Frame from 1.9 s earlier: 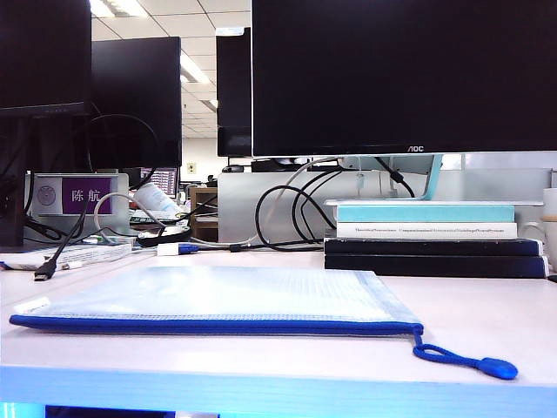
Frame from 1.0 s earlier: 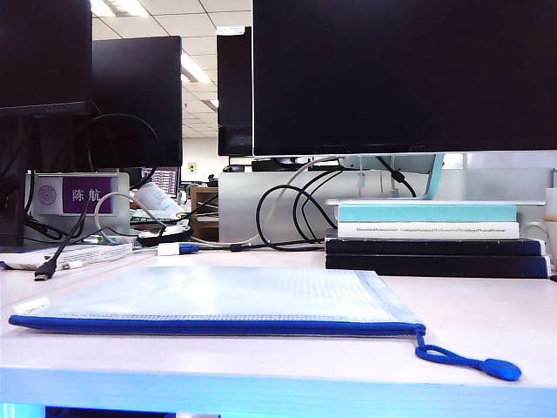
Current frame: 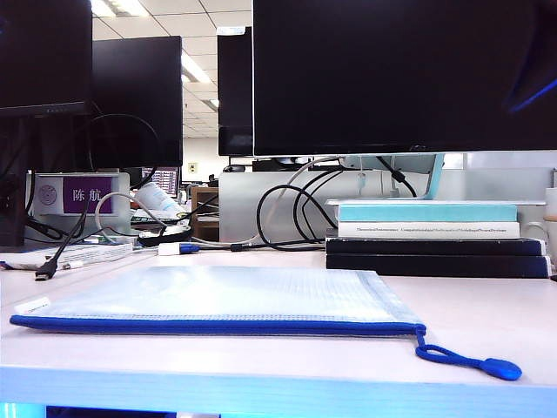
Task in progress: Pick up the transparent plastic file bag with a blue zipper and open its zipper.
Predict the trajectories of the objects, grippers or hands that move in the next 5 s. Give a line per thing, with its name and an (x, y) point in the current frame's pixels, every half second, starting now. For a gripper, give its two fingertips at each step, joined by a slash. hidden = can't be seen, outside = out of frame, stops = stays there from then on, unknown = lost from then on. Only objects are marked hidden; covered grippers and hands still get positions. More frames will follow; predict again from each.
transparent file bag with blue zipper: (231, 299) (231, 299) (231, 299) (231, 299) (213, 296) (195, 277) (185, 248) (176, 227) (171, 212) (175, 213) (180, 226)
robot's left gripper: (5, 37)/(8, 36) (166, 77)/(185, 72) (190, 76)/(219, 63) (189, 76)/(220, 64) (190, 76)/(220, 64) (183, 114)/(257, 67) (230, 164)/(305, 82) (242, 180)/(319, 110) (247, 174)/(316, 124) (278, 167)/(282, 165) (270, 118)/(274, 115)
robot's right gripper: (502, 102)/(505, 103) (435, 208)/(455, 231) (427, 267)/(449, 294) (421, 296)/(443, 323) (380, 307)/(381, 309) (337, 259)/(339, 262) (318, 172)/(319, 175) (283, 138)/(284, 142) (268, 90)/(268, 95) (268, 91)/(268, 95) (273, 62)/(273, 108)

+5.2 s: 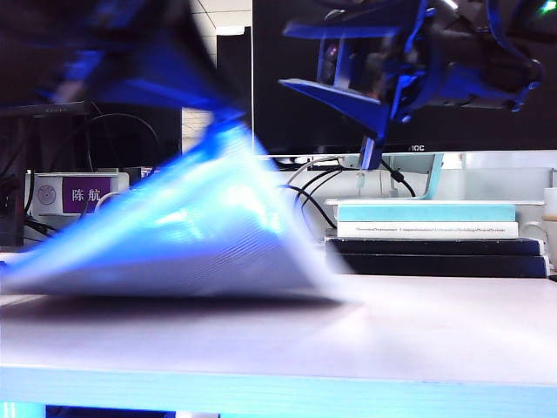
transparent file bag with blue zipper: (181, 230) (179, 222) (177, 214) (178, 200) (181, 196) (189, 197) (203, 195) (221, 193) (230, 208) (300, 235) (361, 267)
robot's left gripper: (241, 111)/(245, 108) (206, 62)/(209, 57) (206, 28)/(208, 23) (236, 35)/(238, 28) (244, 13)/(246, 6) (199, 94)/(202, 90) (125, 167)/(127, 164) outside outside outside/(46, 222) (36, 181)/(100, 170)
robot's right gripper: (290, 25)/(283, 82) (268, 63)/(269, 99) (268, 84)/(267, 124) (225, 58)/(225, 103) (208, 96)/(208, 97) (211, 87)/(212, 90) (242, 82)/(243, 85) (283, 95)/(284, 98) (291, 110)/(292, 113) (353, 186)/(354, 187) (394, 219)/(419, 217)

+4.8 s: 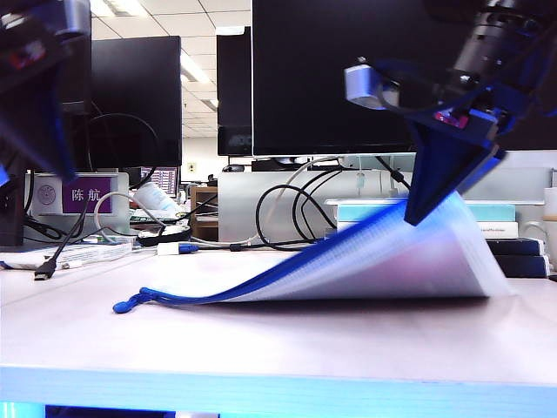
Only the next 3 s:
transparent file bag with blue zipper: (366, 259) (354, 278) (342, 296) (335, 307) stops
robot's left gripper: (13, 189)/(79, 187) (53, 162)/(115, 148) outside/(8, 45) outside outside outside outside
robot's right gripper: (398, 218)/(415, 215) (381, 156)/(414, 180) outside/(481, 4) outside outside outside outside

